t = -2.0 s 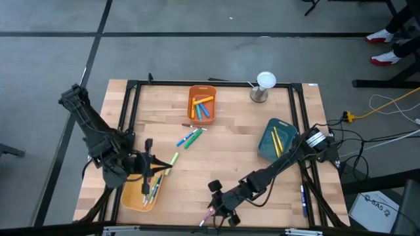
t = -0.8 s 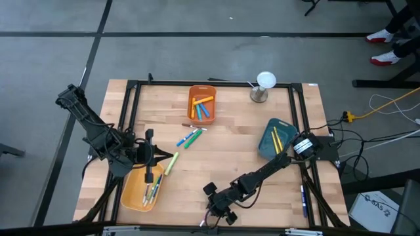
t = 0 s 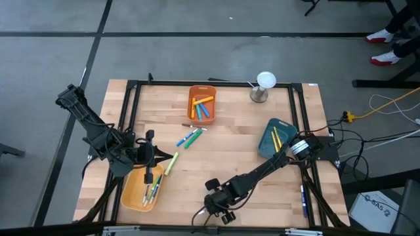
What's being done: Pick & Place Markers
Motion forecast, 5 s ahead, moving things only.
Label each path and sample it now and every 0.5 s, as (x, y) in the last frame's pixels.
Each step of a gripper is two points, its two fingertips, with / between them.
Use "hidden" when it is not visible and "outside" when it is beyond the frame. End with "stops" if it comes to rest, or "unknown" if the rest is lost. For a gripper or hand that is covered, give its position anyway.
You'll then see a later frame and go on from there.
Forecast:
pink marker: (209, 210) (205, 201) (196, 201) (185, 199) (173, 192) (165, 183) (163, 175) (161, 169) (163, 167) (161, 167) (151, 180)
robot's left gripper: (173, 156)/(173, 156) (165, 153)/(165, 153) (162, 152)/(162, 152) (162, 152)/(162, 152) (164, 148)/(164, 148) (162, 157)/(161, 160) (159, 165)/(154, 174) (162, 164)/(157, 173) (161, 165)/(160, 168) (161, 166)/(160, 168) (152, 176)/(151, 177)
robot's right gripper: (214, 206)/(213, 204) (208, 200)/(208, 198) (199, 202)/(199, 200) (189, 200)/(188, 198) (174, 192)/(173, 189) (166, 182)/(166, 180) (163, 174)/(162, 172) (161, 168)/(161, 166) (161, 168)/(161, 165) (161, 169)/(161, 165) (163, 175)/(163, 163)

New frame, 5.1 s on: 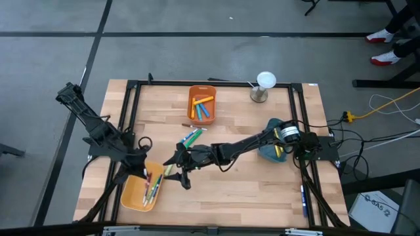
thick green marker: (193, 139) (193, 139) (193, 139) (193, 139) (193, 139) (193, 139) hidden hidden (198, 144) (189, 151) (193, 150)
light green marker: (171, 163) (171, 163) (171, 163) (171, 163) (171, 163) (171, 163) (171, 163) (171, 163) (171, 163) (169, 170) (168, 171)
robot's left gripper: (149, 177)/(148, 178) (144, 175)/(143, 177) (146, 171)/(143, 177) (157, 155)/(155, 162) (162, 133)/(163, 139) (166, 133)/(166, 137) (170, 135)/(169, 140) (170, 133)/(169, 137) (170, 132)/(169, 136) (170, 132)/(169, 136) (168, 135)/(167, 139)
robot's right gripper: (164, 177)/(163, 164) (165, 178)/(164, 165) (166, 178)/(165, 165) (182, 168)/(181, 156) (188, 153)/(186, 141) (192, 146)/(189, 134) (194, 147)/(190, 136) (193, 147)/(191, 140) (193, 146)/(192, 143) (180, 155)/(180, 153) (184, 157)/(183, 154)

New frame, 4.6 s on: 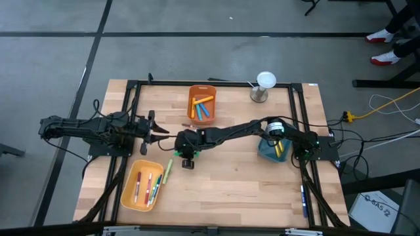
thick green marker: (186, 153) (194, 149) (202, 145) (203, 127) hidden hidden hidden hidden hidden hidden (209, 109)
robot's right gripper: (180, 156)/(180, 153) (185, 155)/(185, 153) (195, 147)/(195, 145) (197, 129)/(197, 126) (187, 109)/(188, 106) (192, 92)/(194, 90) (195, 86)/(198, 84) (198, 83)/(201, 82) (199, 90)/(203, 88) (197, 91)/(203, 87) (190, 97)/(196, 94)

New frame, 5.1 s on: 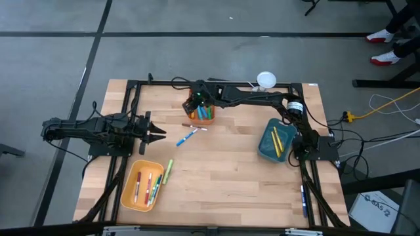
thick green marker: (209, 109) (209, 109) (209, 109) (209, 109) (209, 109) (209, 109) (209, 109) (209, 107) (208, 104) stops
robot's left gripper: (166, 133)/(166, 137) (166, 133)/(166, 137) (166, 133)/(166, 137) (166, 133)/(166, 137) (165, 134)/(165, 138) (165, 128)/(165, 132) (166, 125)/(167, 128) stops
robot's right gripper: (187, 99)/(193, 96) (172, 123)/(173, 116) (173, 146)/(171, 138) (176, 147)/(174, 140) (181, 140)/(179, 133) (183, 143)/(181, 137) (185, 142)/(182, 135) (186, 140)/(185, 134) (190, 137)/(188, 132) (188, 134)/(187, 130) (182, 145)/(180, 140)

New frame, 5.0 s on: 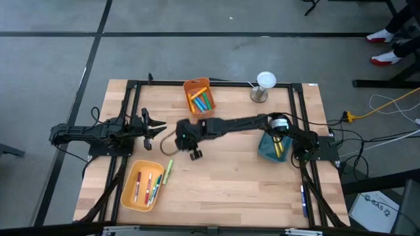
blue marker: hidden (187, 137) (187, 137) (187, 137) (189, 141) (191, 156) (192, 162) (196, 160) (201, 158) (208, 157) (210, 157)
robot's right gripper: (182, 145)/(180, 140) (185, 145)/(183, 141) (183, 142)/(181, 137) (185, 140)/(183, 135) (189, 142)/(188, 141) (191, 160)/(191, 159) (190, 168)/(190, 167) (188, 170)/(188, 169) (201, 160)/(200, 159) (209, 158)/(208, 157) (209, 157)/(209, 155)

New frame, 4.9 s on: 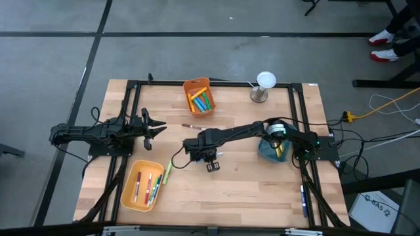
blue marker: (210, 157) (210, 157) (209, 157) (208, 156) (201, 155) hidden hidden (177, 138) (174, 138) stops
robot's left gripper: (166, 124)/(167, 127) (166, 123)/(167, 127) (166, 124)/(167, 127) (166, 124)/(167, 127) (166, 123)/(167, 127) (166, 123)/(166, 126) (167, 131)/(166, 136) (165, 131)/(164, 141) (169, 134)/(167, 144) (170, 137)/(169, 141) (169, 138)/(169, 140)
robot's right gripper: (209, 157)/(209, 155) (208, 156)/(208, 153) (208, 157)/(207, 153) (207, 158)/(207, 156) (196, 156)/(196, 154) (194, 155)/(194, 153) (179, 142)/(179, 140) (175, 139)/(175, 137) (170, 139)/(170, 137) stops

